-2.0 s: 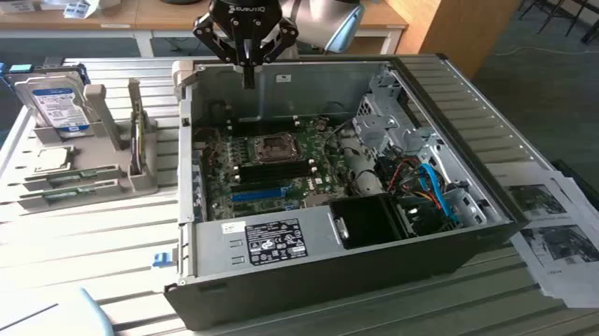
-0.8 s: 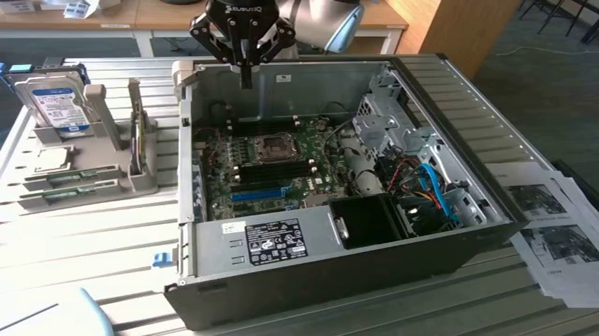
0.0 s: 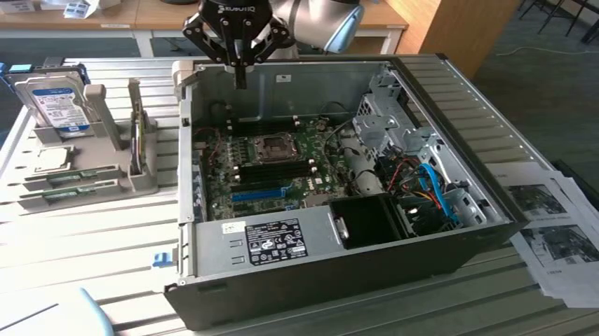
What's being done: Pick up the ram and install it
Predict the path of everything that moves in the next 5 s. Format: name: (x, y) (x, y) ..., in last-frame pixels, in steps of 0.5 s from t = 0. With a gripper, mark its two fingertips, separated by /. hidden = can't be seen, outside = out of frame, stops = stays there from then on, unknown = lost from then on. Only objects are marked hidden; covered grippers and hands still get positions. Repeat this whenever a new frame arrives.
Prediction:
black Robotiq gripper: (239, 88)/(244, 88) (234, 88)/(240, 88) (230, 89)/(235, 89) (226, 89)/(231, 89) (221, 89)/(226, 89) (216, 89)/(221, 89) (210, 89)/(215, 89) (204, 89)/(210, 89) (198, 90)/(204, 90) (192, 90)/(197, 90) (185, 91)/(191, 91)

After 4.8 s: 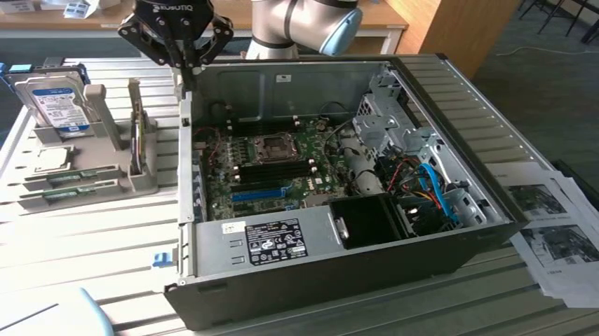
black Robotiq gripper: (188, 91)/(194, 91) (180, 91)/(186, 91) (173, 91)/(179, 91) (166, 91)/(172, 91) (158, 92)/(165, 92) (150, 92)/(157, 92) (142, 93)/(149, 93) (134, 93)/(141, 93) (126, 93)/(133, 93) (118, 93)/(124, 93) (109, 94)/(115, 94)

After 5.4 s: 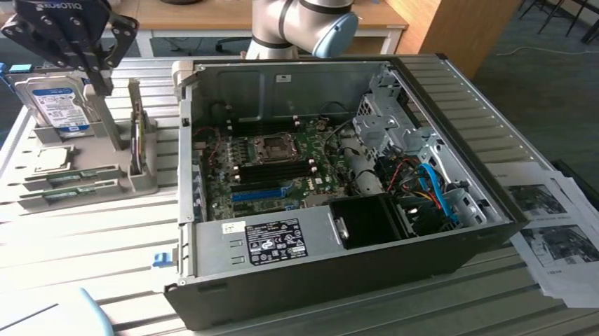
black Robotiq gripper: (101, 94)/(108, 94) (93, 95)/(99, 95) (84, 95)/(91, 95) (75, 96)/(81, 95) (66, 96)/(73, 96) (58, 97)/(64, 97) (48, 97)/(55, 97) (39, 98)/(45, 98) (29, 98)/(36, 98) (21, 98)/(27, 98) (12, 99)/(19, 99)

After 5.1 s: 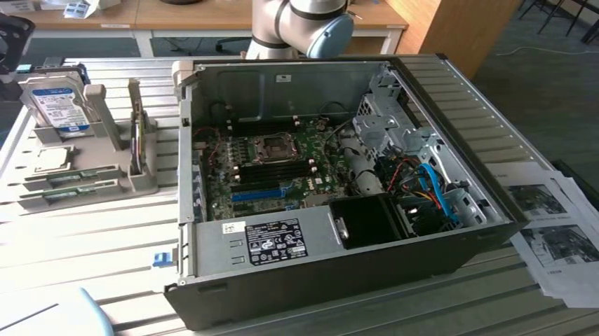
black Robotiq gripper: (10, 99)/(17, 99) (3, 100)/(9, 100) (0, 101)/(6, 100) (0, 101)/(6, 100) (2, 98)/(8, 97) (4, 96)/(10, 95) (6, 93)/(13, 92) (8, 91)/(15, 90) stops

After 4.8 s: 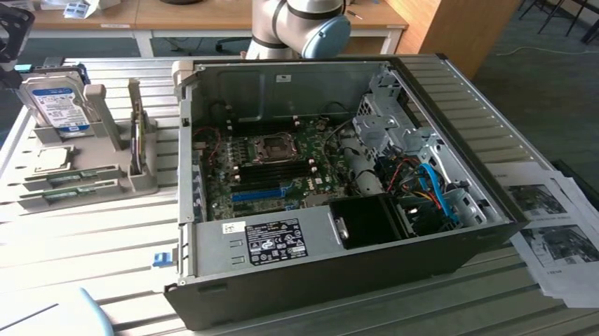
black Robotiq gripper: (11, 88)/(18, 87) (11, 88)/(18, 87) (12, 89)/(19, 88) (14, 92)/(21, 91) (16, 95)/(23, 94) (19, 98)/(25, 97) (21, 101)/(27, 99) stops

